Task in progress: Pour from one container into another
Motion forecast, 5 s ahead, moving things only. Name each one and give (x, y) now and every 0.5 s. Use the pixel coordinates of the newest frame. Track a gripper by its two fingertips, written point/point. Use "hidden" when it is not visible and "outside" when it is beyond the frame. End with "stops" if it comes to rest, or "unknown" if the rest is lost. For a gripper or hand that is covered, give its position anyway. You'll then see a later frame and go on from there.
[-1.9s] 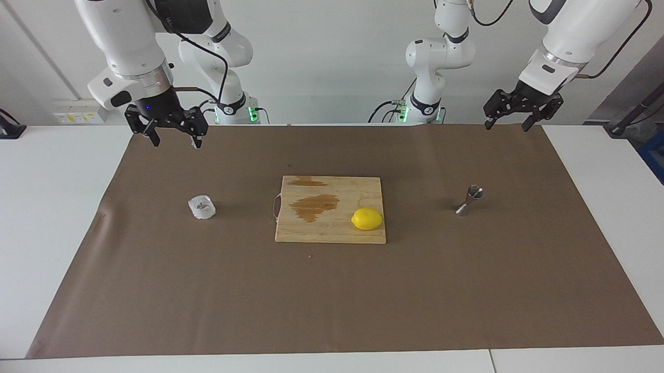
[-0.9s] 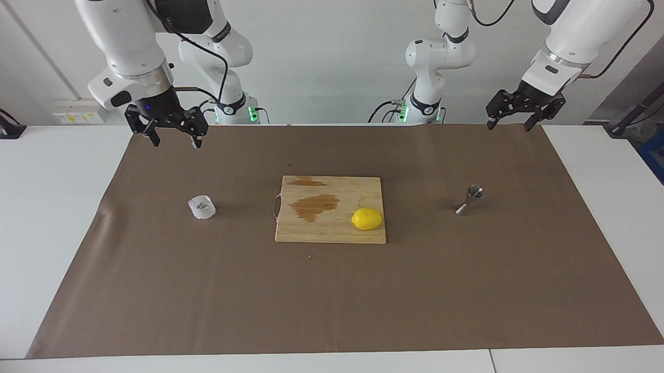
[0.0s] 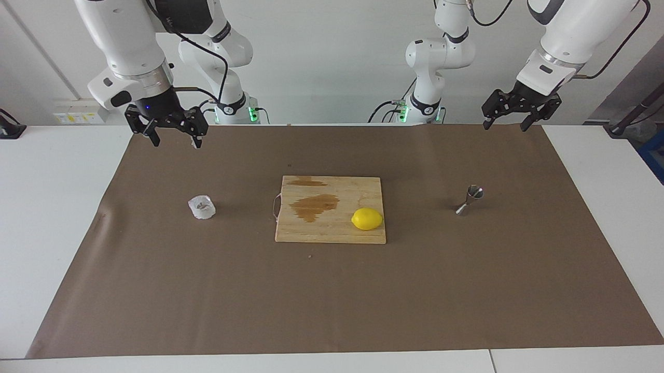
robot's left gripper: (489, 126)/(523, 128) (483, 127)/(517, 127) (481, 132)/(511, 130) (477, 159)/(498, 152) (474, 177)/(487, 162) (477, 189)/(483, 169) (477, 194)/(481, 173) (477, 200)/(479, 178) (476, 204)/(477, 181) (475, 203)/(476, 182) (472, 199)/(473, 187)

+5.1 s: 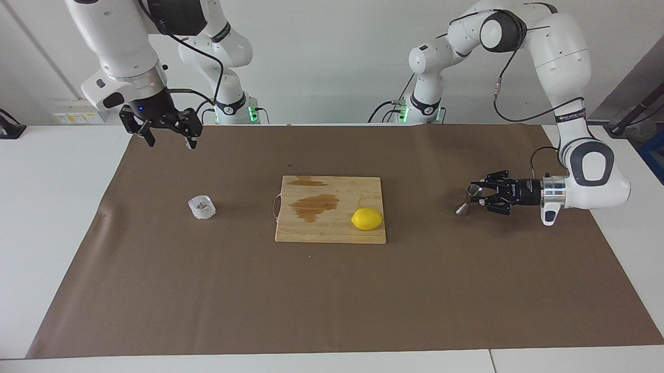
steel jigger: (469, 200) (465, 201) (435, 192) (380, 191) (329, 196) (316, 197) stops
robot's left gripper: (472, 199)/(473, 187) (468, 200)/(468, 186) (440, 188)/(442, 175) (382, 191)/(384, 176) (327, 199)/(325, 184) (311, 197)/(309, 183) (313, 199)/(311, 185) (319, 204)/(314, 179) (317, 185)/(314, 159) (344, 172)/(348, 152) (360, 160)/(377, 148)
robot's right gripper: (154, 144)/(193, 146) (149, 142)/(188, 144) (148, 140)/(186, 143) (149, 140)/(188, 143) (150, 140)/(188, 143) (151, 140)/(189, 142) (151, 140)/(189, 142) (151, 140)/(189, 142) (156, 142)/(195, 140) (164, 157)/(198, 141) (179, 176)/(198, 153)

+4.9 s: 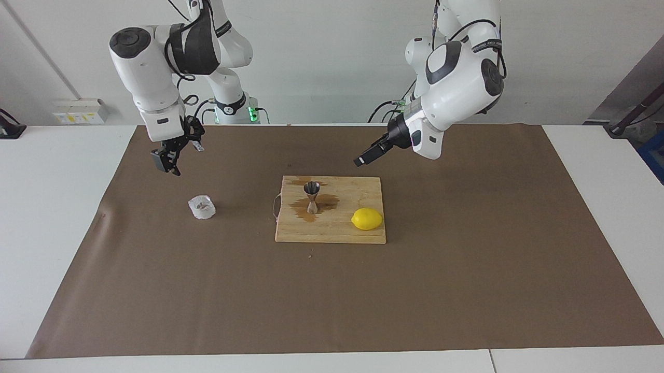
small clear cup: (202, 207) (202, 207) (202, 207) (202, 207) (203, 207) (208, 206) (230, 199) (258, 192) (279, 187) stops
robot's left gripper: (359, 162)/(374, 149) (386, 147)/(411, 138) (449, 143)/(478, 135) (484, 134)/(513, 125) (482, 133)/(511, 125) (502, 133)/(531, 125) (494, 130)/(528, 127) stops
robot's right gripper: (178, 173)/(199, 150) (187, 199)/(196, 175) (195, 215)/(201, 191) (200, 219)/(205, 195) (202, 217)/(205, 199) (205, 215)/(207, 202) (231, 208)/(233, 194) (258, 200)/(262, 186) (282, 196)/(284, 183) (289, 198)/(288, 186) (287, 193)/(286, 181)

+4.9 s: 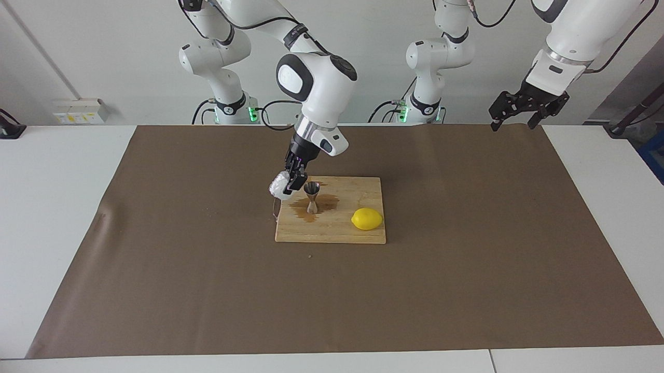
small clear cup: (283, 185) (289, 182) (293, 183) (291, 183) (290, 177) (286, 179) (273, 186) (251, 201) (223, 206) (208, 205) (205, 205)
robot's right gripper: (287, 194)/(285, 182) (293, 189)/(290, 178) (296, 191)/(292, 180) (295, 192)/(292, 181) (294, 183)/(293, 172) (290, 187)/(290, 175) (276, 195)/(277, 181) (251, 210)/(252, 196) (224, 216)/(225, 202) (208, 212)/(210, 199) (199, 214)/(202, 189)

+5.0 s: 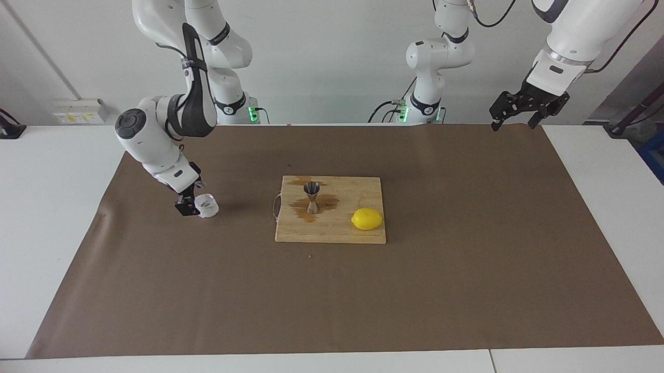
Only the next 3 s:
robot's right gripper: (198, 214)/(202, 189) (181, 207)/(197, 182) (169, 196)/(203, 176) (156, 174)/(197, 170) (149, 142)/(186, 149) (152, 134)/(188, 141) (152, 139)/(189, 145)

